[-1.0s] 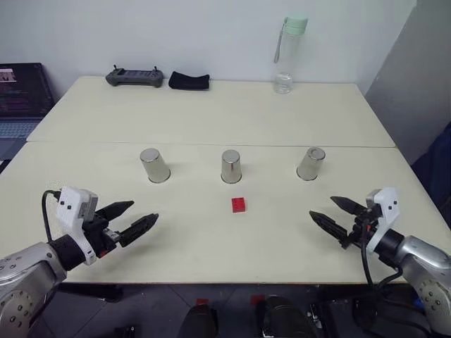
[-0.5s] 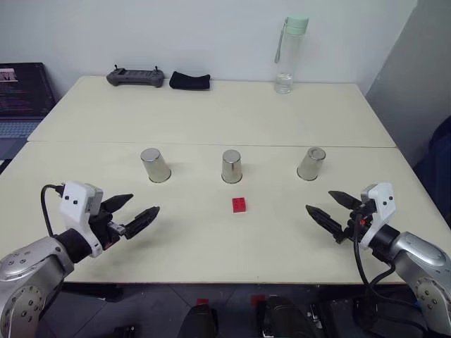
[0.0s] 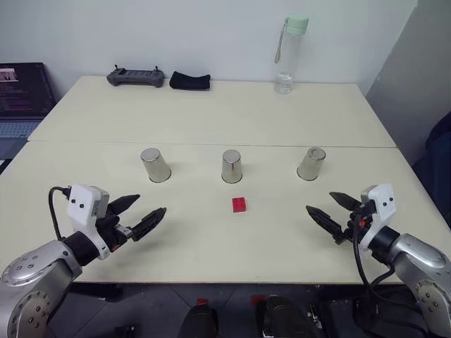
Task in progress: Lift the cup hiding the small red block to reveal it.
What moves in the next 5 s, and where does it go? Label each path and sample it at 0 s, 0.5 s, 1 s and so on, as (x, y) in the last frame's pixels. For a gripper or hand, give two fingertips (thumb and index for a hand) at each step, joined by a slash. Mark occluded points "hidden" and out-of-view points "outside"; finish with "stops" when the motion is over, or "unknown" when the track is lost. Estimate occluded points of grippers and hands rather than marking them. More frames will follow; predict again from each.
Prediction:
steel cup: (232, 166) (232, 166) (232, 166) (240, 201) (230, 165) (252, 153) hidden hidden hidden (308, 166) (307, 165)
steel cup: (311, 164) (311, 164) (311, 164) (311, 164) (311, 164) (276, 172) (226, 163) stops
left gripper: (140, 195)/(166, 208) (128, 201)/(156, 211) (127, 199)/(154, 210) (125, 198)/(152, 208) (125, 197)/(152, 208) (125, 196)/(152, 207) (125, 195)/(151, 206) (146, 197)/(169, 215) (168, 199)/(188, 222) (187, 190)/(203, 219) (186, 187)/(202, 215)
right gripper: (306, 206)/(329, 193) (311, 205)/(335, 194) (315, 205)/(339, 194) (316, 206)/(340, 195) (316, 206)/(340, 195) (314, 206)/(339, 195) (314, 204)/(339, 194) (310, 199)/(335, 189) (305, 193)/(329, 184) (301, 186)/(325, 178) (295, 173)/(319, 165)
hand on the left: outside outside (264, 145)/(232, 139) (252, 206)/(226, 211) (241, 171)/(219, 175) (261, 159)/(241, 160) outside outside outside outside outside
hand on the right: outside outside outside (316, 150)/(298, 145) (316, 154)/(300, 154) (284, 161)/(268, 163) (232, 154)/(214, 153) outside outside outside outside

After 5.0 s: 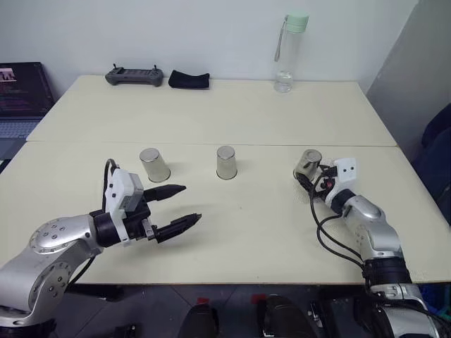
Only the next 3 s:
steel cup: (307, 165) (305, 165) (312, 155) (323, 161) (335, 176) (333, 178) (332, 178)
left gripper: (186, 187)/(202, 215) (188, 186)/(204, 213) (188, 187)/(204, 214) (191, 189)/(207, 215) (197, 190)/(212, 216) (187, 189)/(205, 213) (171, 185)/(195, 204)
right gripper: (295, 173)/(319, 165) (294, 166)/(316, 162) (300, 156)/(322, 151) (311, 160)/(332, 156) (323, 173)/(345, 170) (324, 185)/(351, 179) (321, 194)/(352, 187)

